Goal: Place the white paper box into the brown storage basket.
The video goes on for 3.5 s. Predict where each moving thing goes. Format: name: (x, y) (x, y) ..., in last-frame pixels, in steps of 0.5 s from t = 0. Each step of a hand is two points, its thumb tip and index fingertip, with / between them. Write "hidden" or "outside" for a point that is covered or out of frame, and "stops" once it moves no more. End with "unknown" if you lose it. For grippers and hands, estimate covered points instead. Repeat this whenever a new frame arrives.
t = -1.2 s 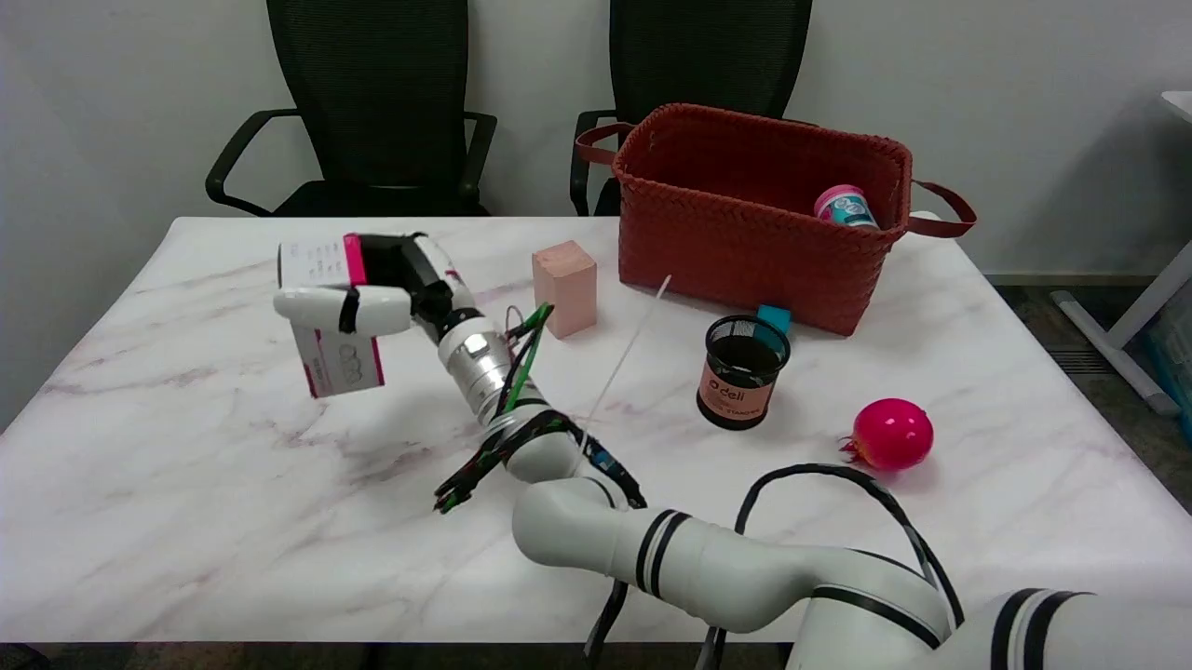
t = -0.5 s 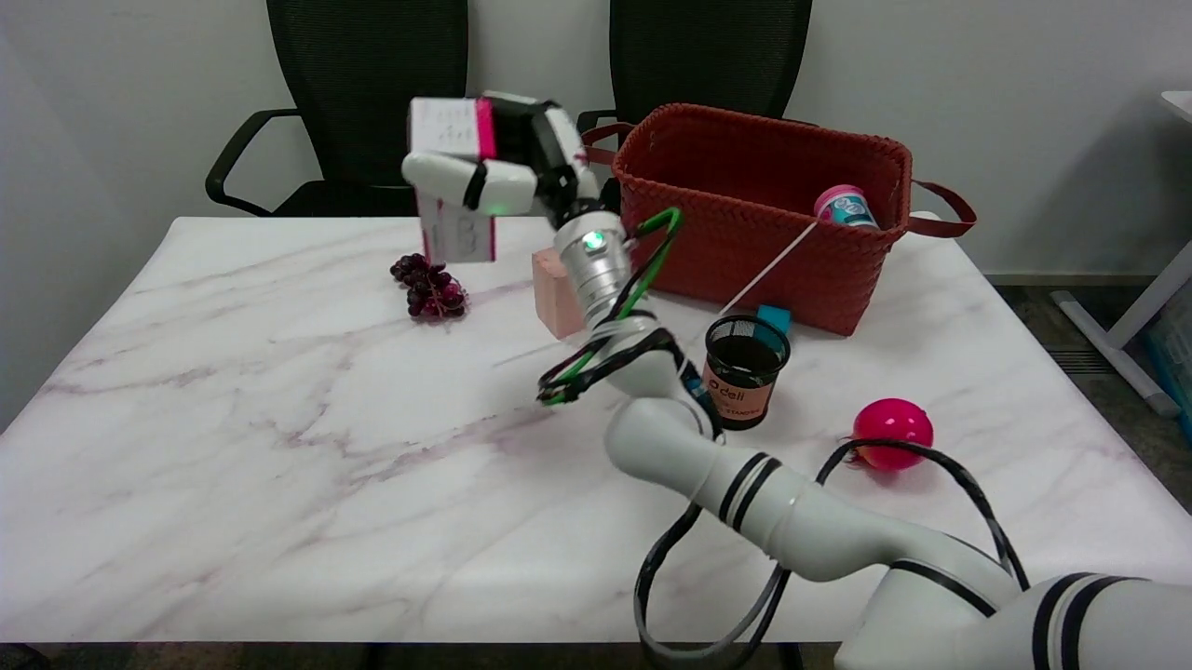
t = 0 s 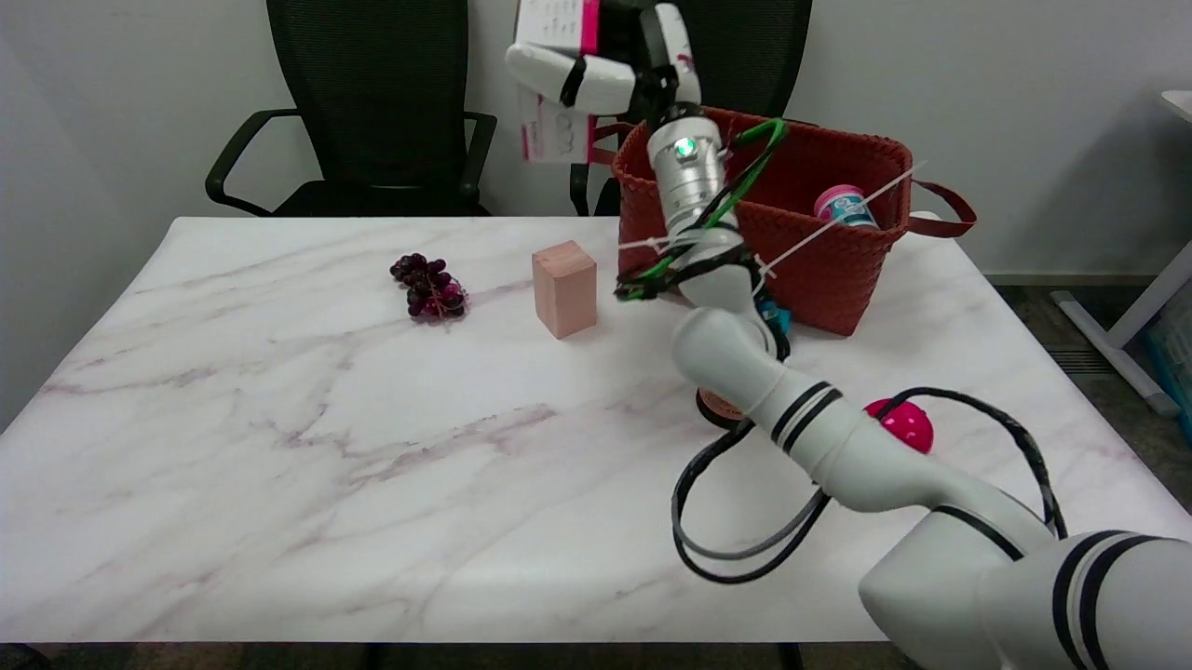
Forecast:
white paper box with pink trim: (557, 76) (640, 40) (717, 61) (748, 103) (751, 137) (755, 168) (762, 194) (769, 220)
white five-fingered robot hand: (510, 58)/(557, 11) (593, 17)/(643, 0) (669, 33)/(717, 18) (702, 82)/(756, 41) (709, 131)/(775, 61) (715, 153)/(794, 61) (719, 134)/(815, 31) (723, 115)/(836, 2)

